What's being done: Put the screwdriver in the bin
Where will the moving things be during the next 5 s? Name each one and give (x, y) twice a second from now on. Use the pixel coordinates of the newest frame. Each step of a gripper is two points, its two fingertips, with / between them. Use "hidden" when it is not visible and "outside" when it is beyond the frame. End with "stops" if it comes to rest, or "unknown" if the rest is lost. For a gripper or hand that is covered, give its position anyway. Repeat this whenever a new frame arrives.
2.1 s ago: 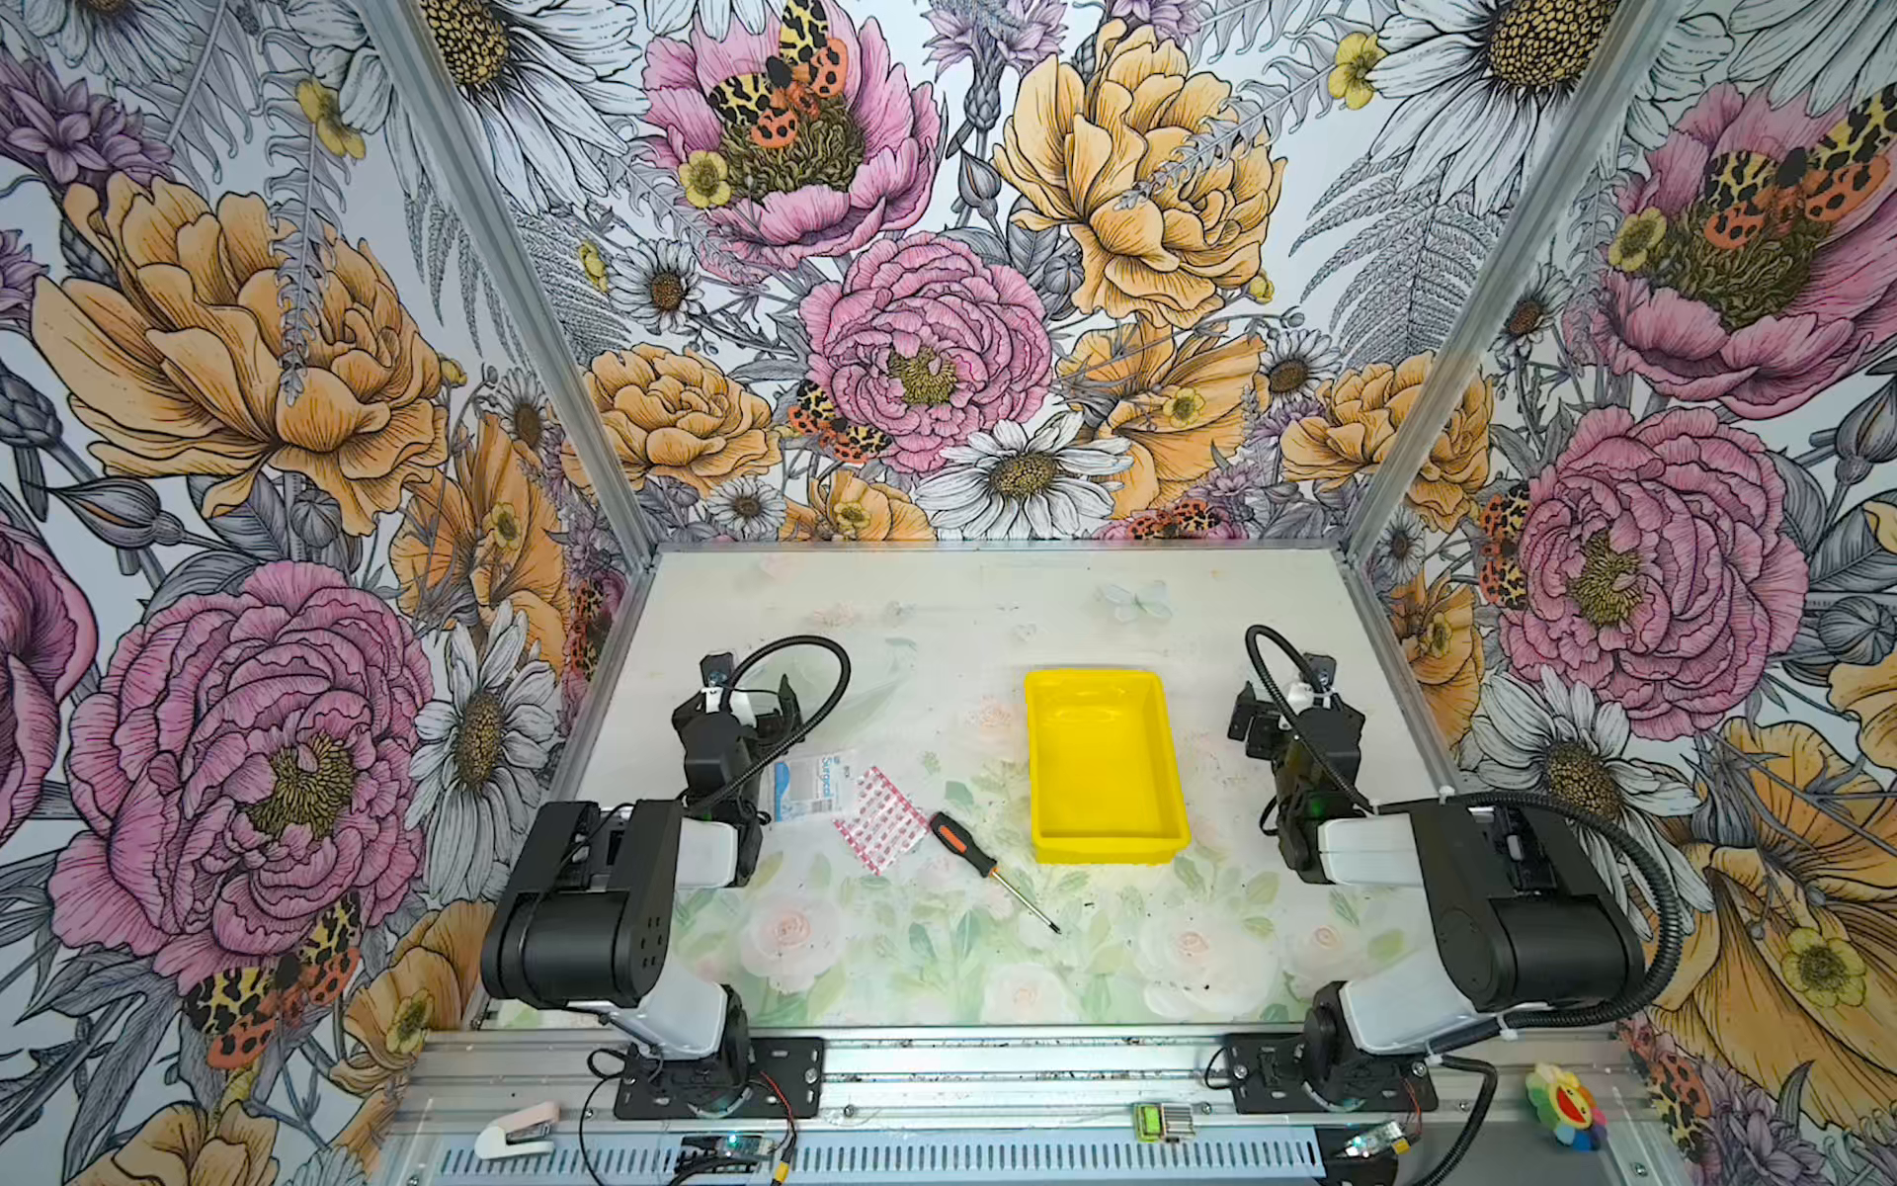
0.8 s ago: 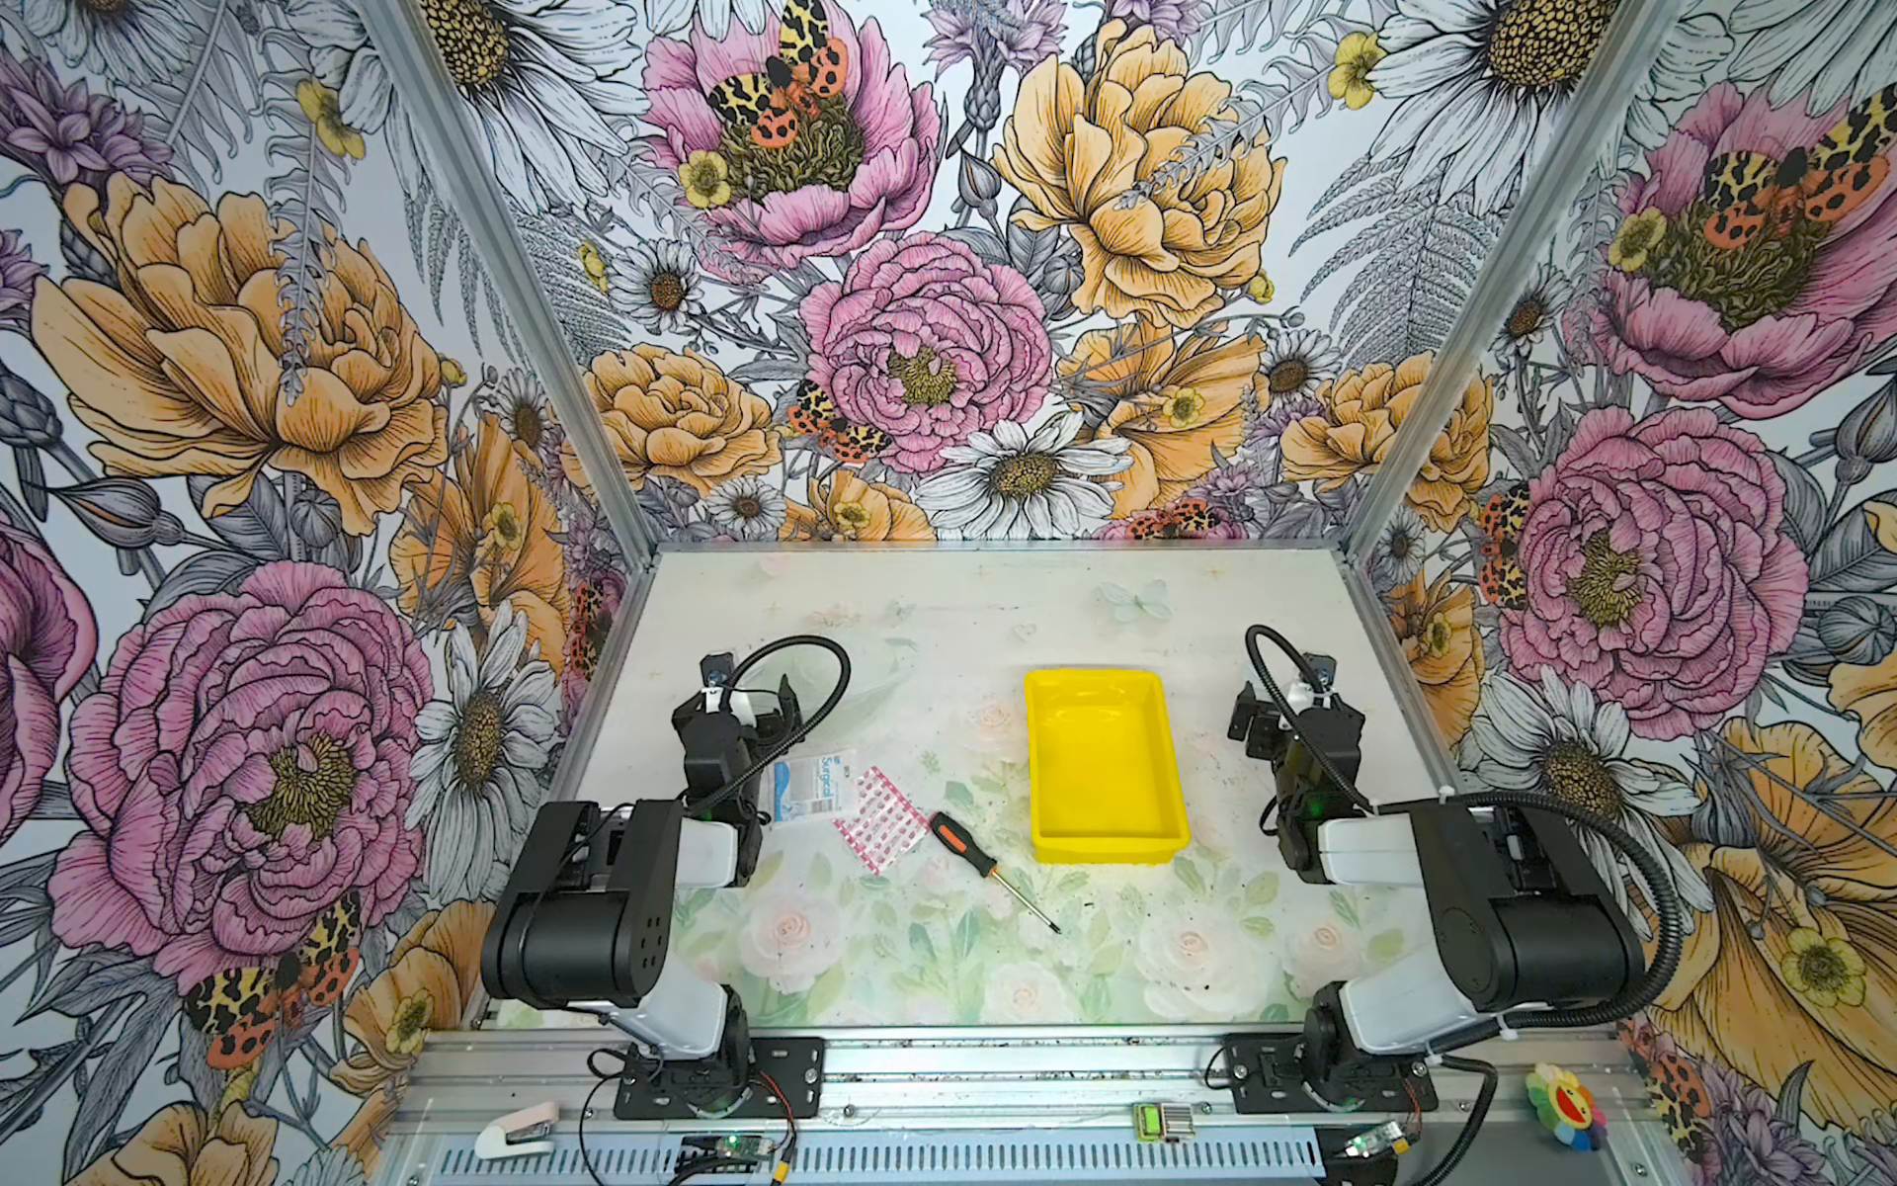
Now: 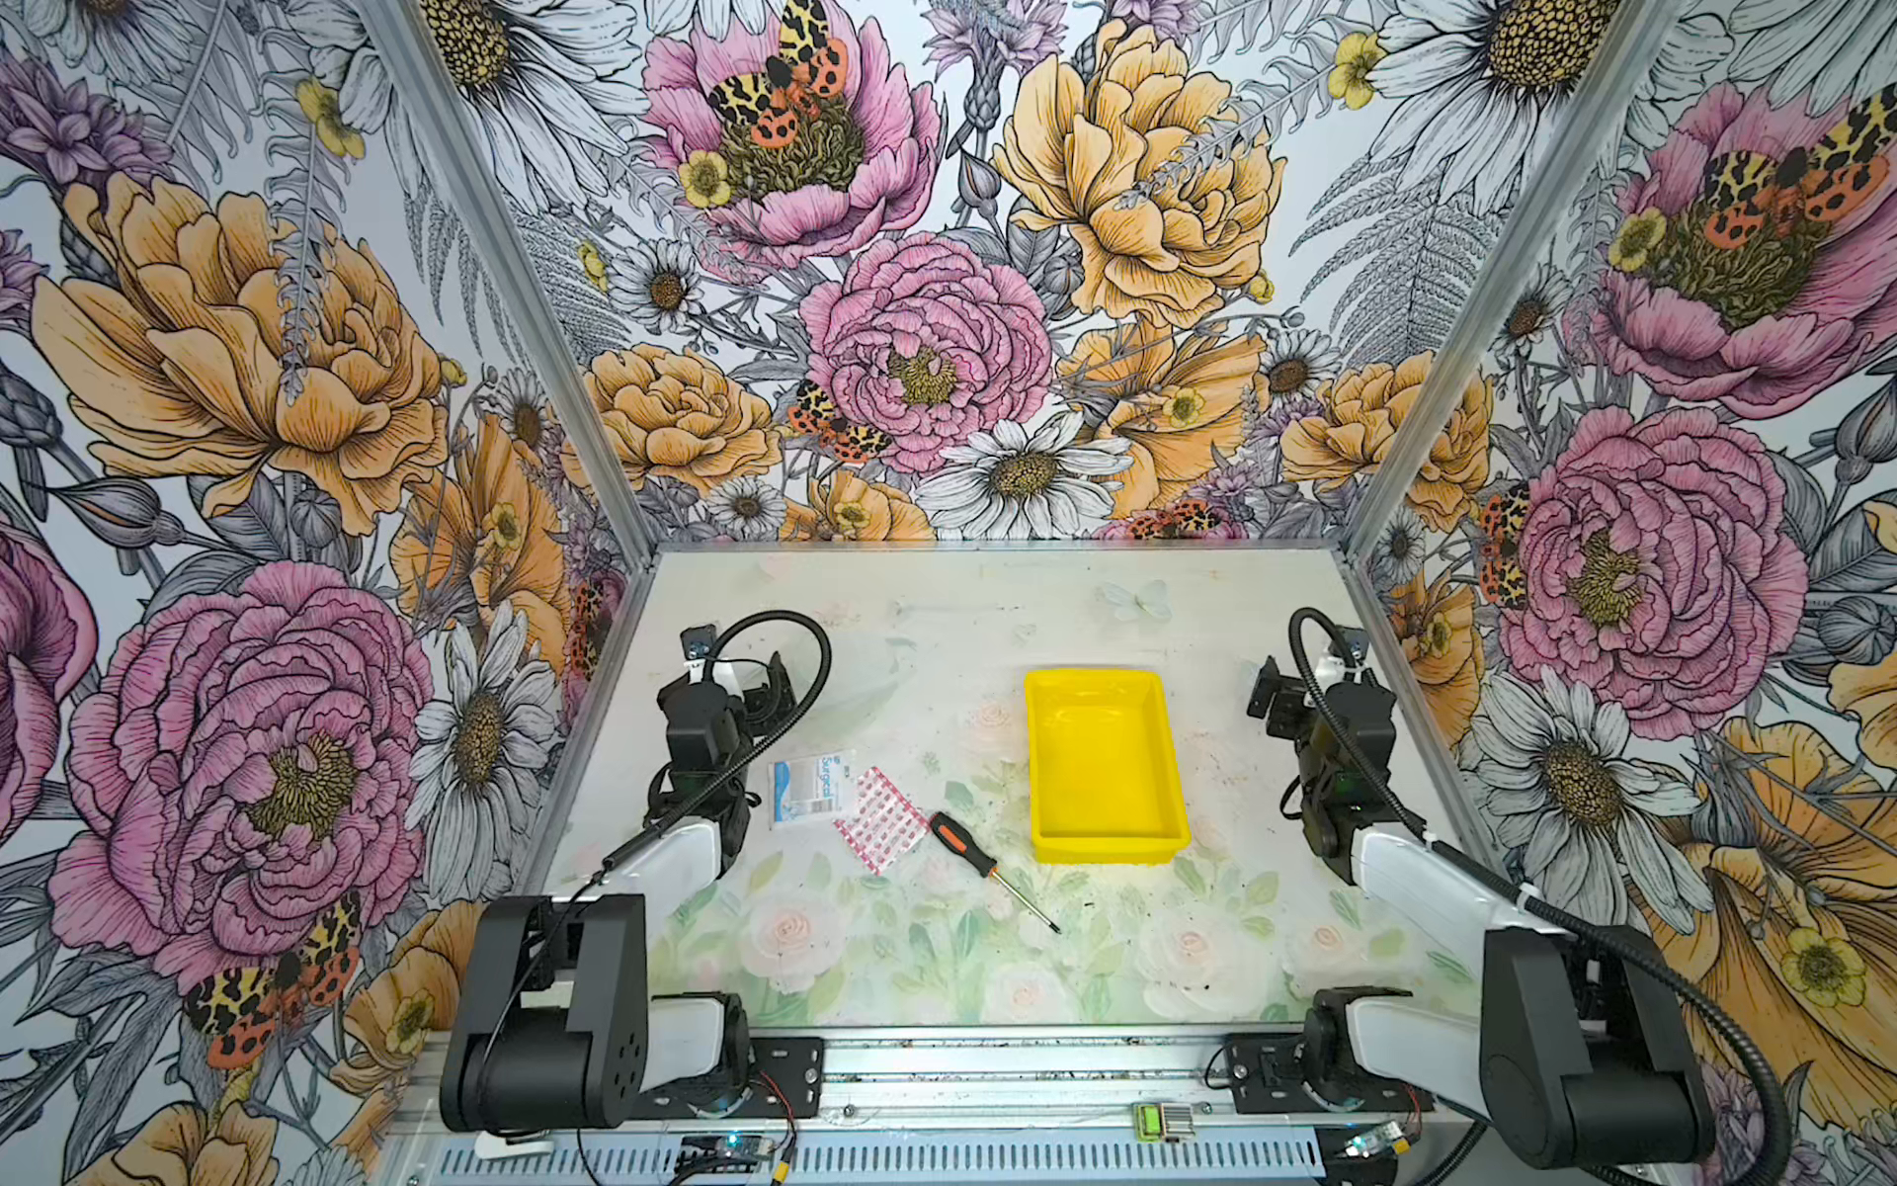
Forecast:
black and red screwdriver: (990, 869) (990, 869) (990, 869) (990, 869) (990, 869) (990, 869) (991, 870) (991, 858) (991, 826) (1029, 758) (1088, 737)
left gripper: (711, 688)/(783, 682) (720, 688)/(785, 699) (764, 720)/(822, 740) (805, 759)/(854, 788) (820, 784)/(863, 815) (817, 786)/(858, 815) (814, 786)/(855, 815) (813, 779)/(856, 807) (820, 765)/(863, 792) (867, 744)/(902, 774) (964, 744)/(990, 777)
right gripper: (1254, 706)/(1319, 700) (1207, 697)/(1252, 672) (1064, 719)/(1103, 692) (953, 787)/(997, 758) (925, 832)/(971, 800) (935, 850)/(978, 821) (948, 854)/(978, 833) (953, 837)/(974, 823) (957, 805)/(978, 791) (1003, 732)/(1027, 724) (1071, 711)/(1095, 708)

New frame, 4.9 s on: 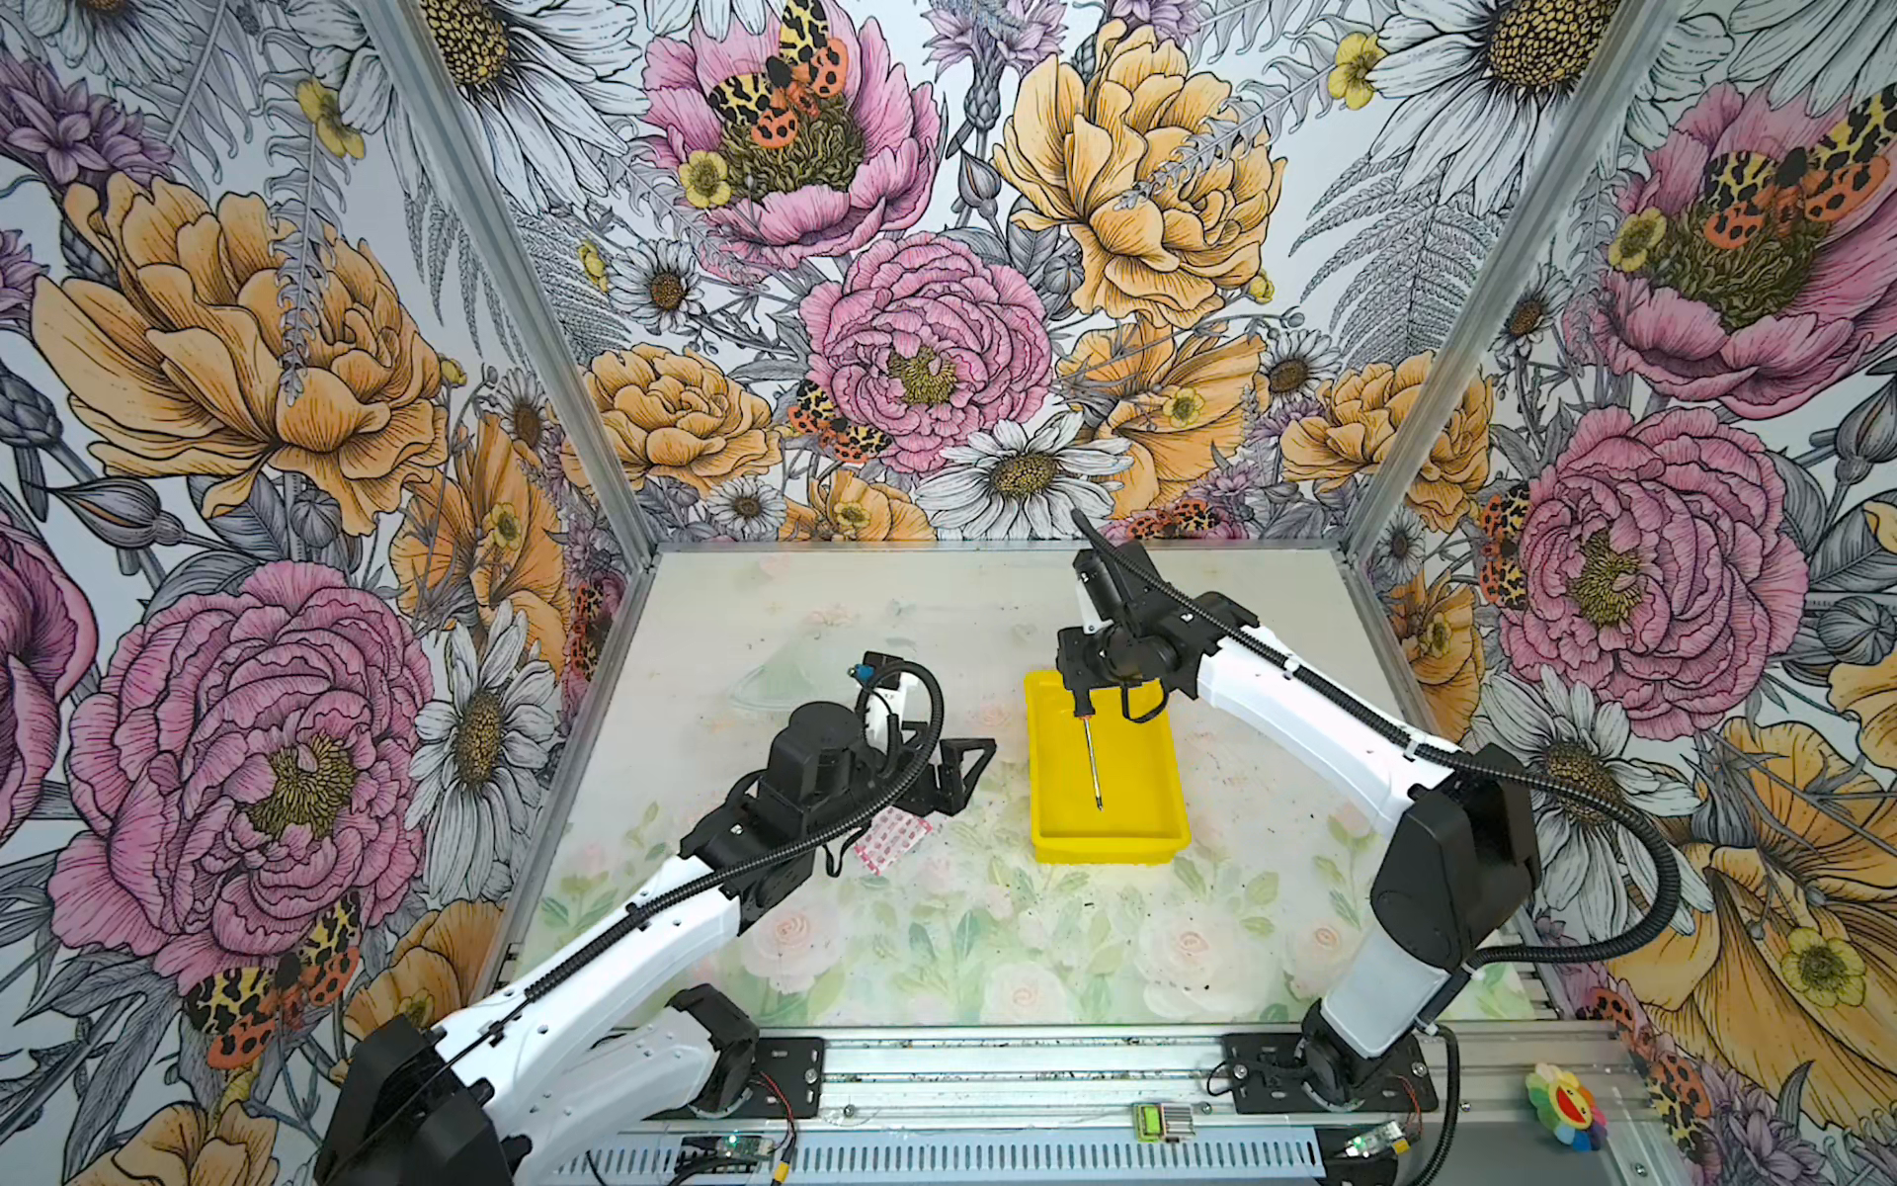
left gripper: (957, 741)/(984, 774) (1010, 760)/(1032, 800) (1049, 774)/(1067, 818) (1046, 774)/(1064, 819) (1044, 778)/(1062, 822) (1041, 778)/(1059, 822) (1024, 778)/(1045, 823) (978, 771)/(1007, 813) (832, 729)/(887, 756) (732, 735)/(800, 741) (735, 747)/(803, 750)
right gripper: (1070, 709)/(1094, 706) (1077, 726)/(1101, 723) (1082, 745)/(1105, 742) (1078, 753)/(1103, 750) (1073, 753)/(1110, 748) (1068, 753)/(1117, 745) (1083, 737)/(1134, 728) (1117, 726)/(1169, 717) (1206, 754)/(1264, 745) (1263, 789)/(1328, 789) (1257, 795)/(1325, 795)

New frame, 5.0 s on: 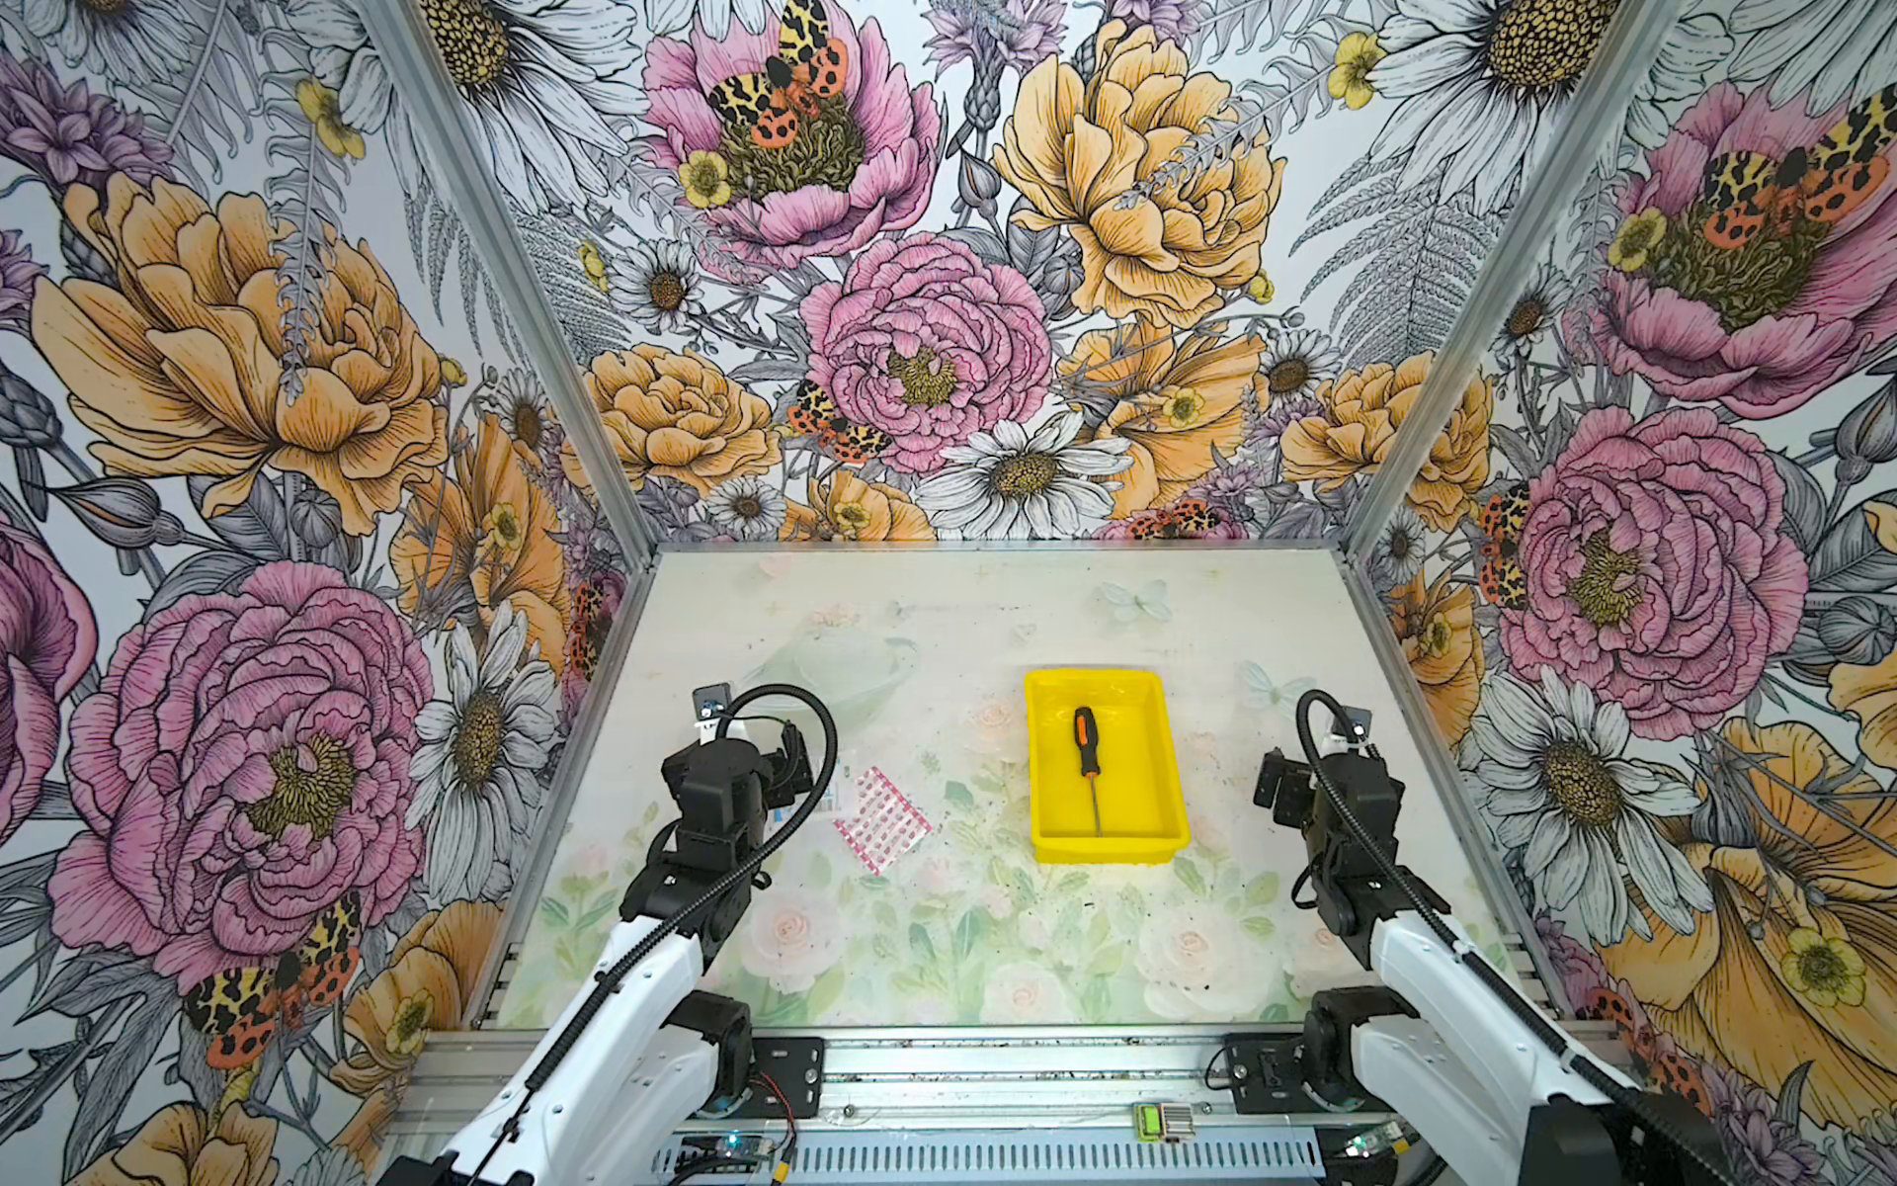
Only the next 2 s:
left gripper: (735, 747)/(803, 750) (741, 738)/(812, 738) (729, 704)/(803, 700) (714, 709)/(787, 703) (714, 718)/(786, 712)
right gripper: (1257, 795)/(1325, 795) (1245, 759)/(1313, 759) (1240, 730)/(1308, 730) stops

